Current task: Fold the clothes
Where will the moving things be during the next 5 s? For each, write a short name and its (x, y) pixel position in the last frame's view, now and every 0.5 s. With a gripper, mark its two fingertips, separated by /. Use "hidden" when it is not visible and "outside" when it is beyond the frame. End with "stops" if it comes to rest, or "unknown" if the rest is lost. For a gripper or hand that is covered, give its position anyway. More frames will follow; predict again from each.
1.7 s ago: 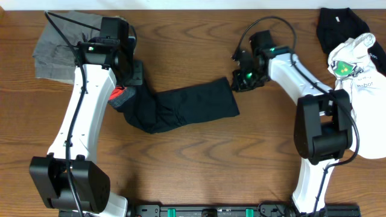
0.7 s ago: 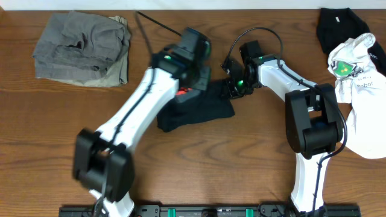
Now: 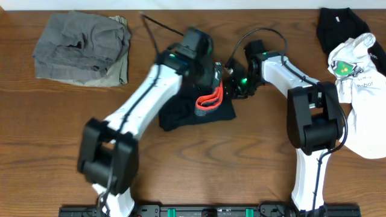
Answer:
black leggings with red-trimmed waistband: (197, 104) (198, 104) (200, 104) (200, 104) (201, 104) (201, 104) (201, 104) (200, 104) (199, 102) (187, 96) (147, 68)
robot's left gripper: (192, 72)/(220, 75) (143, 48)/(174, 45) (128, 60)/(159, 57) (127, 63)/(158, 60) (127, 63)/(158, 61) (158, 60)/(188, 65) (219, 87)/(243, 99) (222, 95)/(245, 109) (221, 97)/(228, 101) (211, 95)/(213, 96) (152, 34)/(154, 34)
robot's right gripper: (220, 98)/(225, 98) (236, 82)/(247, 84) (205, 99)/(228, 96) (226, 108)/(227, 108) (240, 106)/(247, 105) (251, 83)/(276, 88) (277, 78)/(301, 87) stops

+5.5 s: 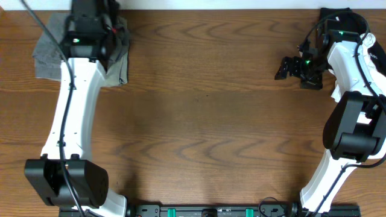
black leggings with red-trimmed waistband: (98, 30) hidden hidden (57, 30) (79, 29) (80, 31) stops
robot's left gripper: outside outside (15, 2)/(17, 3) (70, 10)/(72, 11) (100, 11)/(126, 23) (70, 4)/(85, 0) (58, 32)/(58, 32) (68, 49)/(69, 48) (85, 13)/(86, 13) (98, 30)/(103, 28) (81, 15)/(105, 8)
robot's right gripper: (276, 78)/(300, 86) (274, 79)/(298, 87) (275, 79)/(298, 88) (270, 79)/(294, 86) (267, 79)/(291, 86) (264, 77)/(288, 84) (262, 78)/(286, 83) (259, 75)/(283, 80) (259, 74)/(283, 79) (259, 74)/(283, 79) (267, 53)/(295, 55)

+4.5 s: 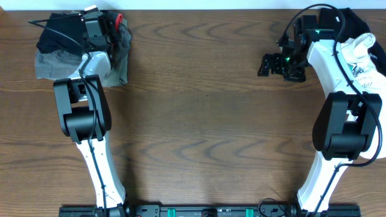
robot's left gripper: (98, 30)/(103, 28) (78, 13)/(104, 5) (57, 13)/(93, 2) (57, 13)/(93, 2) (57, 13)/(93, 2) (57, 13)/(93, 2) (57, 13)/(93, 2) (57, 13)/(93, 2) (57, 13)/(93, 2) (58, 13)/(93, 2) (61, 24)/(96, 14)
robot's right gripper: (259, 74)/(283, 79) (269, 48)/(297, 50) (298, 7)/(338, 5) (297, 19)/(337, 18) (307, 9)/(351, 9) (299, 73)/(337, 73) (284, 113)/(317, 113) (282, 122)/(314, 122) (285, 120)/(318, 120) stops

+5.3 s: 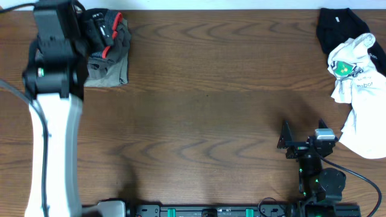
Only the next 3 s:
robot's left gripper: (63, 33)/(101, 23) (89, 73)/(124, 68) (101, 116)/(132, 112) (105, 125)/(135, 121) stops

